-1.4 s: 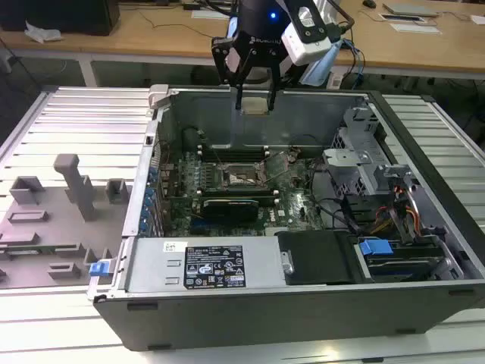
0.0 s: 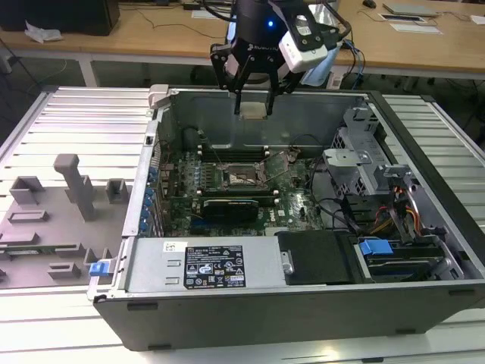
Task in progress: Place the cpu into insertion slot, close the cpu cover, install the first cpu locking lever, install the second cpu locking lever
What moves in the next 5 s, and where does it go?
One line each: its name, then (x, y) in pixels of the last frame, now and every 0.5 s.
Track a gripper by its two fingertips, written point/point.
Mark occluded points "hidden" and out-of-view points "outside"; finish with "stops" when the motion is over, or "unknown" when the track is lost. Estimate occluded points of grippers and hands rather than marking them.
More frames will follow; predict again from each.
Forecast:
silver cpu chip: (253, 111) (252, 116) (251, 122) (250, 128) (250, 133) (249, 138) (248, 143) (248, 146) stops
gripper: (266, 113)/(239, 112) (264, 123)/(238, 122) (263, 127)/(238, 126) (263, 131)/(237, 131) (262, 137)/(237, 136) (260, 141)/(236, 140) (260, 145)/(236, 144) (260, 148)/(236, 146) (261, 150)/(237, 146) (261, 153)/(239, 146) (262, 154)/(240, 147)

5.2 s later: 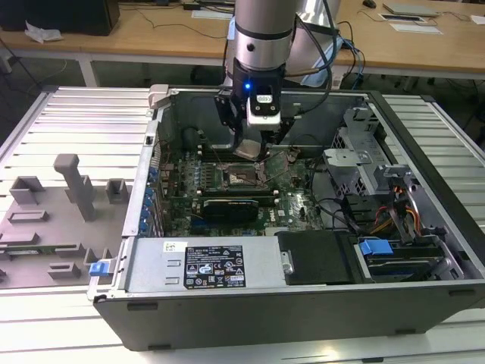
silver cpu chip: (248, 149) (248, 150) (248, 151) (248, 152) (249, 152) (249, 153) (249, 154) (249, 155) (249, 157) (250, 160) (250, 162)
gripper: (262, 155)/(241, 147) (262, 157)/(242, 147) (262, 158)/(243, 147) (262, 159)/(245, 147) (261, 161)/(246, 148) (261, 162)/(247, 148) (260, 164)/(249, 149) (260, 165)/(250, 150) (258, 168)/(252, 152) (257, 174)/(253, 157) (255, 175)/(252, 159)

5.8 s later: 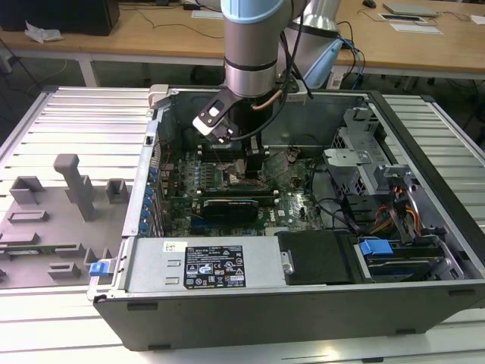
silver cpu chip: (250, 166) (248, 167) (246, 169) (244, 171) (244, 172) stops
gripper: (251, 177)/(248, 161) (248, 178)/(245, 162) (246, 180)/(243, 165) (245, 183)/(243, 167) (245, 183)/(243, 168) (245, 184)/(243, 169) (245, 184)/(243, 169) (245, 185)/(243, 169) (245, 186)/(242, 166) (243, 186)/(241, 166) (238, 186)/(236, 166)

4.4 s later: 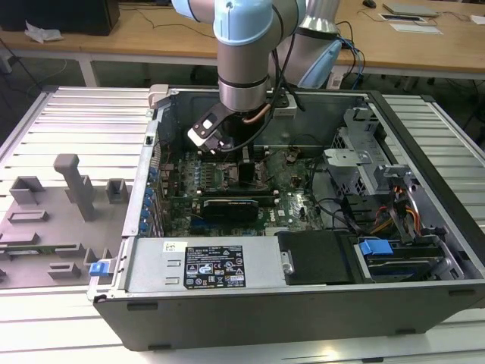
gripper: (244, 186)/(242, 166) (240, 186)/(237, 166) (236, 186)/(234, 166) (235, 186)/(233, 166) (235, 186)/(233, 166) (235, 184)/(233, 164) (235, 184)/(233, 164) (233, 184)/(231, 164) stops

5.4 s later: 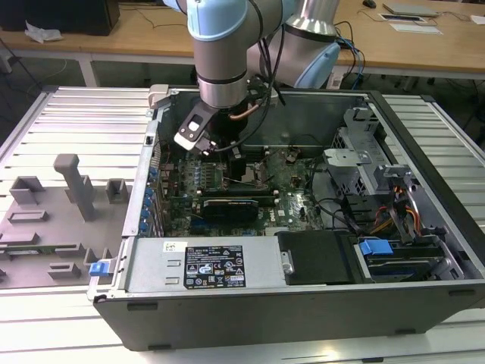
gripper: (235, 182)/(227, 163) (235, 182)/(227, 162) (236, 180)/(227, 161) (237, 179)/(228, 160) (238, 179)/(228, 160) (242, 179)/(232, 160) (244, 176)/(234, 157) (244, 175)/(234, 156) (243, 175)/(236, 156) stops

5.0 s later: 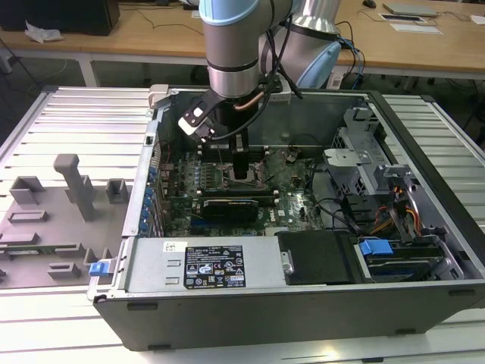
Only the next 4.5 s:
gripper: (241, 178)/(239, 158) (241, 173)/(240, 165) (240, 169)/(240, 169) (237, 170)/(237, 169) (239, 169)/(239, 169) (245, 169)/(245, 169) (245, 163)/(245, 163) (246, 155)/(246, 155) (247, 151)/(247, 150) (247, 151)/(247, 150)

